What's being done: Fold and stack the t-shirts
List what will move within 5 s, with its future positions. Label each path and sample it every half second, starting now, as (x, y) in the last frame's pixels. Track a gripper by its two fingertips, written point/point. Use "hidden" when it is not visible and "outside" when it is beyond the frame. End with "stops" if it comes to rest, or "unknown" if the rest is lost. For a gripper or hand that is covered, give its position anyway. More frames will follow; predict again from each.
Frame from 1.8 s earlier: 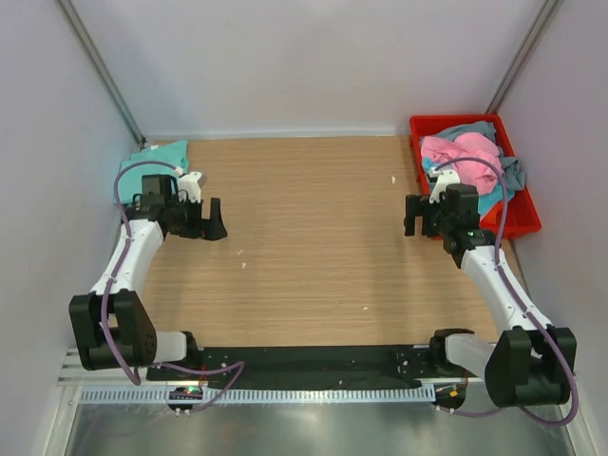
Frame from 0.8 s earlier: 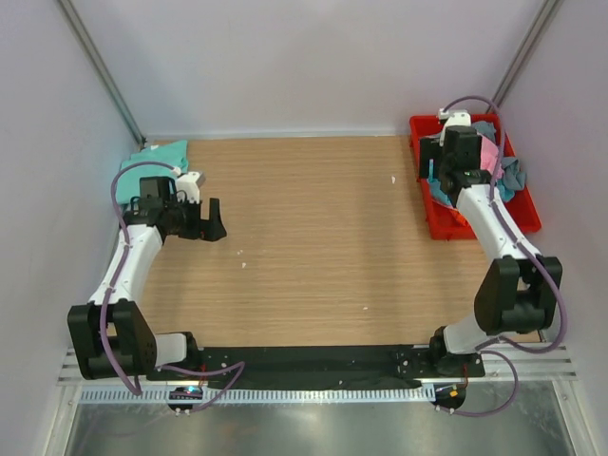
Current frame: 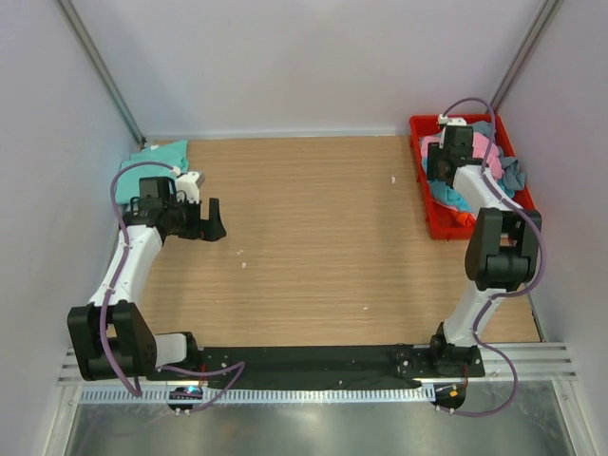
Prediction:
turquoise t-shirt: (463, 188) (463, 188) (462, 183) (440, 172) (423, 174) (407, 197) (391, 219) stops
robot's left gripper: (196, 229)/(225, 233) (196, 229)/(225, 233) (196, 229)/(225, 233) (196, 229)/(224, 232) (194, 226)/(223, 229) (202, 216)/(229, 219) (237, 208)/(258, 213) (243, 230)/(266, 232) stops
robot's right gripper: (434, 174)/(453, 174) (435, 177)/(440, 177) (443, 168)/(443, 168) (477, 59)/(478, 59) (455, 23)/(455, 23) (353, 146)/(355, 146) (382, 199)/(393, 196) (436, 202)/(451, 204) (436, 210)/(442, 211) (435, 213)/(435, 213) (430, 203)/(440, 205)

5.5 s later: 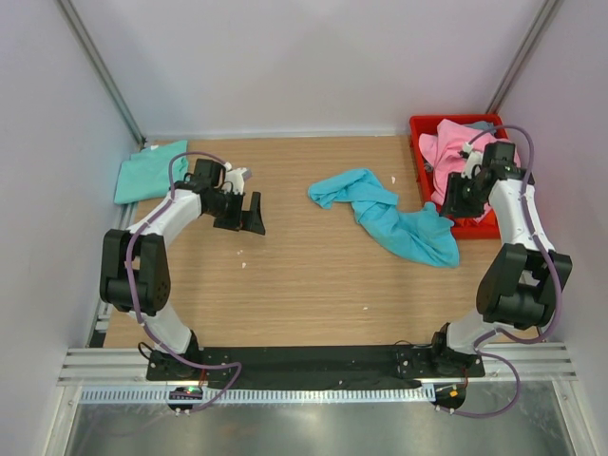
turquoise t-shirt: (391, 219) (391, 219) (391, 218) (385, 212) (341, 219) (328, 230) (328, 235) (328, 235) (328, 235) (327, 235) (320, 218)
robot's left gripper: (240, 229)/(264, 232) (240, 230)/(264, 232) (239, 229)/(264, 232) (233, 226)/(259, 227) (194, 210)/(221, 201) (219, 194)/(240, 187) (271, 178)/(289, 176) (284, 182)/(300, 180) (301, 179)/(313, 177) (307, 184)/(307, 184) (275, 183)/(275, 183)
robot's right gripper: (441, 214)/(453, 216) (440, 223)/(451, 225) (441, 226)/(441, 226) (408, 184)/(408, 184) (327, 186)/(328, 185) (349, 254)/(357, 251) (356, 255)/(369, 250) (355, 258)/(367, 255) (354, 258)/(367, 255) (347, 257)/(358, 256) (364, 241)/(365, 241)

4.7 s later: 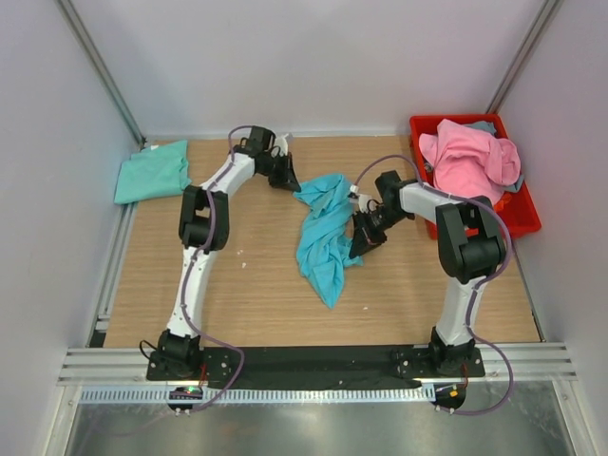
turquoise t-shirt: (326, 236) (314, 200) (326, 247) (323, 252) (323, 252) (323, 252) (323, 252) (323, 252) (348, 232) (363, 233) (368, 234)
robot's left gripper: (300, 190)/(300, 190) (246, 140)/(247, 140) (222, 187)/(235, 193) (231, 195)/(253, 202) (241, 216)/(261, 219) (243, 217)/(262, 220) (244, 220)/(263, 223) (245, 221)/(264, 223) (236, 208)/(257, 213) (255, 203)/(274, 207) (307, 217)/(321, 217)
robot's right gripper: (351, 257)/(351, 257) (382, 194)/(382, 194) (391, 233)/(399, 230) (375, 232)/(386, 227) (361, 253)/(371, 248) (352, 266)/(362, 259) (348, 263)/(357, 255) (353, 255)/(354, 254) (378, 176)/(378, 176) (382, 189)/(382, 189) (395, 213)/(395, 212)

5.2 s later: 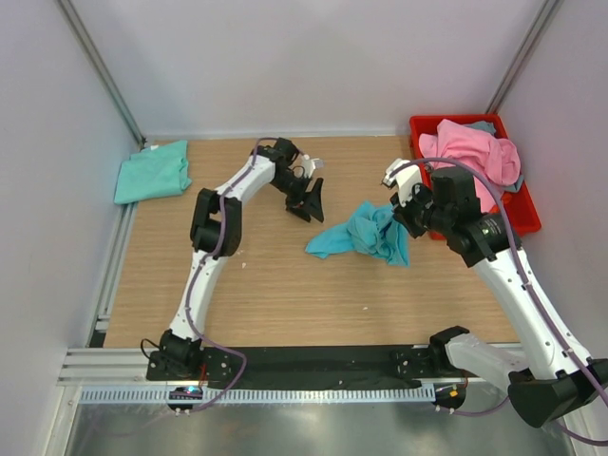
turquoise t-shirt: (369, 235) (362, 230) (344, 227) (329, 235) (329, 242) (329, 242) (329, 242) (328, 241) (330, 231) (329, 227) (315, 240)
robot's left gripper: (312, 222)/(324, 221) (331, 247)/(331, 247) (263, 191)/(264, 191) (245, 240)/(262, 254) (277, 213)/(291, 220) (294, 193)/(307, 199) (299, 199)/(308, 202) (304, 202)/(305, 202) (257, 144)/(257, 144) (237, 190)/(249, 199) (260, 183)/(274, 190)
robot's right gripper: (396, 215)/(396, 215) (398, 215)/(399, 215) (411, 179)/(412, 179) (392, 206)/(392, 205) (387, 223)/(387, 222) (388, 227)/(388, 227) (387, 228)/(387, 228) (389, 226)/(389, 226) (401, 203)/(402, 203) (403, 192)/(403, 192) (400, 200)/(400, 199)

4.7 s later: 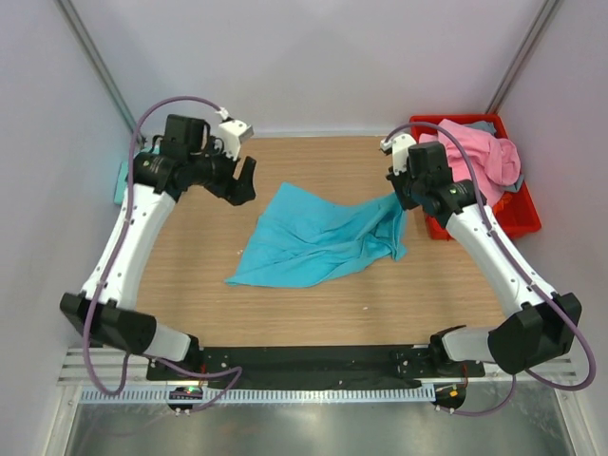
turquoise t-shirt: (315, 239) (315, 240) (315, 240) (315, 240) (315, 240) (315, 240) (312, 237) (301, 228) (301, 237) (306, 244) (306, 246)
robot's left gripper: (235, 181)/(256, 195) (271, 187)/(284, 191) (279, 178)/(291, 181) (281, 178)/(293, 181) (282, 181)/(292, 184) (286, 184)/(291, 185) (280, 199)/(280, 199) (248, 164)/(249, 164) (232, 194)/(232, 194) (232, 212)/(232, 212) (227, 213)/(227, 213)
robot's right gripper: (402, 194)/(402, 194) (400, 205)/(400, 205) (399, 206)/(400, 206) (399, 207)/(400, 207) (400, 209)/(401, 209) (401, 210)/(401, 210) (402, 209)/(402, 209) (402, 198)/(402, 198) (383, 208)/(383, 207) (345, 195)/(352, 189) (380, 224)/(390, 211)

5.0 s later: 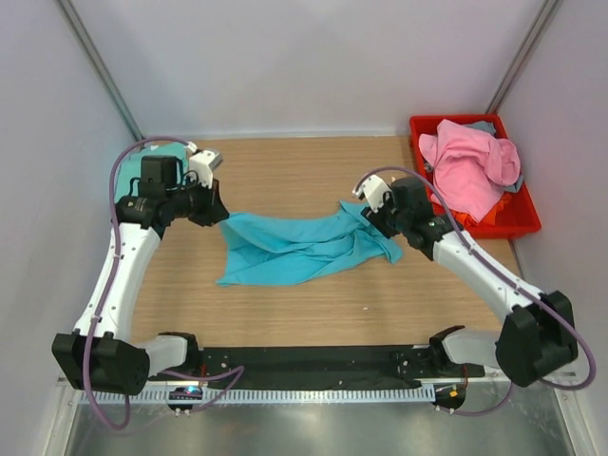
turquoise t-shirt: (306, 246) (306, 246) (306, 246) (306, 246) (306, 246) (306, 246) (307, 240) (300, 220) (328, 193) (328, 203) (330, 196)
robot's left gripper: (228, 213)/(228, 213) (223, 213)/(223, 214) (220, 212)/(220, 212) (218, 212)/(219, 212) (216, 212)/(217, 212) (214, 212)/(215, 212) (213, 211)/(213, 211) (199, 178)/(199, 178) (185, 125)/(185, 125) (169, 149)/(169, 150) (134, 161)/(135, 161)
robot's right gripper: (378, 222)/(388, 209) (373, 238)/(380, 223) (368, 232)/(372, 218) (367, 219)/(367, 215) (364, 218)/(366, 211) (363, 221)/(363, 221) (371, 182)/(371, 182) (409, 144)/(409, 144) (457, 88)/(457, 88) (473, 104)/(473, 104) (546, 82)/(546, 82)

